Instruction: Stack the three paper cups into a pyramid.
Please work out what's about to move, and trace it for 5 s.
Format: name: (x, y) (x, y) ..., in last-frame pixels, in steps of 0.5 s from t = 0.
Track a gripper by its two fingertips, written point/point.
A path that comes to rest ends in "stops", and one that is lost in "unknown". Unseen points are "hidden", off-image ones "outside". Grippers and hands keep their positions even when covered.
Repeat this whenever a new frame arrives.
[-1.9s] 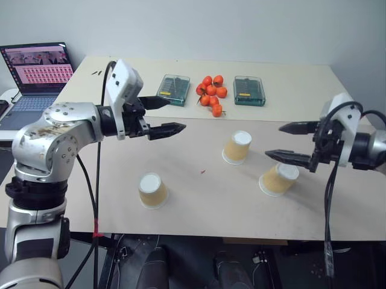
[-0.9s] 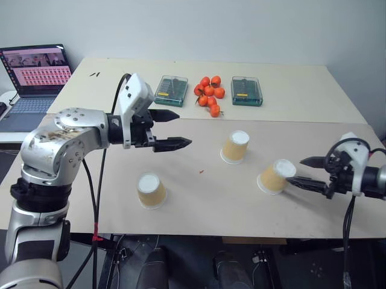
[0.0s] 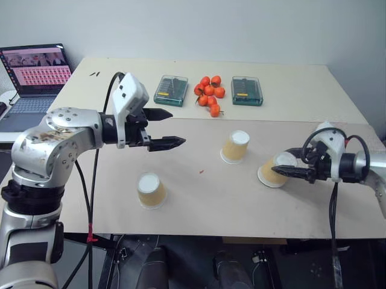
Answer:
tan paper cup: (277, 170) (231, 162) (209, 167) (205, 167) stops
tan paper cup: (235, 148) (235, 148) hidden hidden (235, 148) (235, 148) (230, 147) (228, 146) (235, 147) (245, 168) (233, 171)
left gripper: (173, 116)/(186, 140) (165, 126)/(176, 150) (156, 131)/(168, 157) (157, 131)/(170, 156) (162, 129)/(174, 154) (165, 127)/(177, 154) (161, 122)/(174, 148) (157, 121)/(172, 147) (157, 122)/(172, 148) (162, 122)/(176, 147) (164, 120)/(177, 145)
right gripper: (282, 152)/(271, 169) (231, 143)/(227, 165) (206, 148)/(204, 170) (229, 128)/(224, 151) (262, 101)/(252, 126) (254, 125)/(245, 145) (239, 128)/(232, 146) (234, 128)/(226, 145) (239, 131)/(231, 148) (249, 150)/(242, 171) (237, 154)/(229, 175)

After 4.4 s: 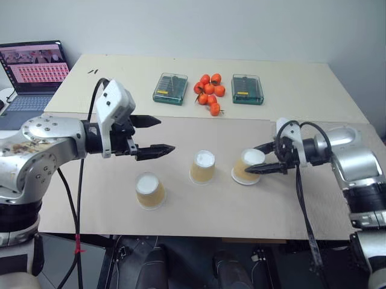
tan paper cup: (248, 167) (235, 172) (227, 170) stops
tan paper cup: (151, 191) (151, 191) (151, 191) (151, 191) (151, 191) (151, 191) (151, 191) (151, 191) (152, 191) (152, 146) (172, 103)
left gripper: (162, 122)/(176, 148) (165, 120)/(177, 146) (162, 119)/(176, 144) (156, 130)/(170, 158) (149, 141)/(163, 171) (142, 156)/(161, 183) (136, 177)/(160, 199) (138, 173)/(161, 191) (146, 170)/(164, 183) (149, 120)/(165, 134) (173, 75)/(188, 90)
right gripper: (252, 149)/(244, 170) (239, 154)/(231, 175) (230, 151)/(223, 175) (226, 132)/(223, 158) (221, 113)/(223, 142) (219, 106)/(222, 137) (218, 107)/(221, 137) (226, 111)/(229, 140) (231, 114)/(234, 144) (245, 126)/(246, 154) (267, 143)/(262, 169)

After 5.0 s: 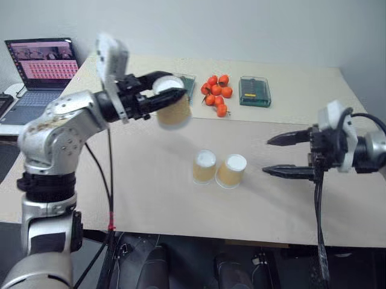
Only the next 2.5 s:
tan paper cup: (172, 103) (203, 134) (228, 134) (227, 148) stops
left gripper: (173, 75)/(188, 90) (212, 110)/(219, 126) (241, 111)/(245, 130) (243, 128)/(244, 148) (252, 74)/(259, 102) (236, 23)/(252, 51)
right gripper: (267, 143)/(262, 169) (293, 152)/(276, 175) (289, 150)/(268, 172) (282, 148)/(262, 169) (285, 147)/(265, 168) (288, 144)/(269, 166)

